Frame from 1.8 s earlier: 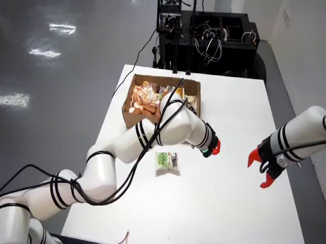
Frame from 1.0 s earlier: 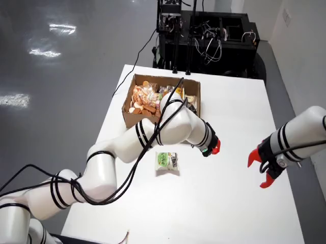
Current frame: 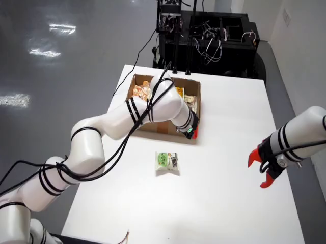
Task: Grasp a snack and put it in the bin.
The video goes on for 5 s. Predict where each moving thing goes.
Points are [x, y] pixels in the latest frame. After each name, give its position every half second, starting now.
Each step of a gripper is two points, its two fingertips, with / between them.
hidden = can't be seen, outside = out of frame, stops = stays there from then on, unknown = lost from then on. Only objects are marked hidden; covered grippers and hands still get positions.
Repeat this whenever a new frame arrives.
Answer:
green and white snack packet: [167, 161] [167, 161] [167, 161] [167, 161] [167, 161] [167, 161] [167, 161] [168, 157] [169, 154] [171, 149] [177, 135]
left gripper: [195, 139]/[197, 135] [183, 130]/[184, 125] [172, 148]/[173, 137] [173, 159]/[174, 147] [171, 164]/[172, 152] [168, 166]/[169, 154] [168, 170]/[169, 157] [169, 166]/[170, 155] [170, 162]/[170, 153] [172, 156]/[172, 148] [177, 140]/[177, 133]

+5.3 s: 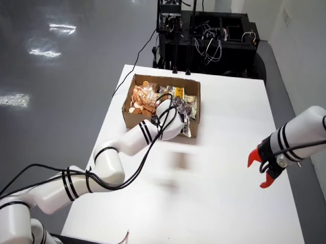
green and white snack packet: [180, 126] [179, 101] [176, 89] [175, 90] [173, 91] stops
left gripper: [180, 130]/[180, 123] [177, 105]/[177, 100] [173, 94]/[173, 88] [178, 100]/[178, 93] [183, 107]/[182, 98] [187, 113]/[187, 103] [198, 135]/[198, 127] [193, 158]/[194, 151] [183, 191]/[185, 187] [195, 192]/[197, 189] [200, 184]/[201, 180]

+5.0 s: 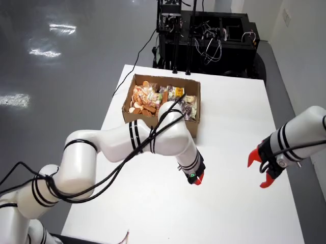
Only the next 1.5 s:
left gripper: [200, 184]/[201, 180] [217, 158]/[218, 156] [219, 152]/[219, 149] [223, 160]/[223, 157]

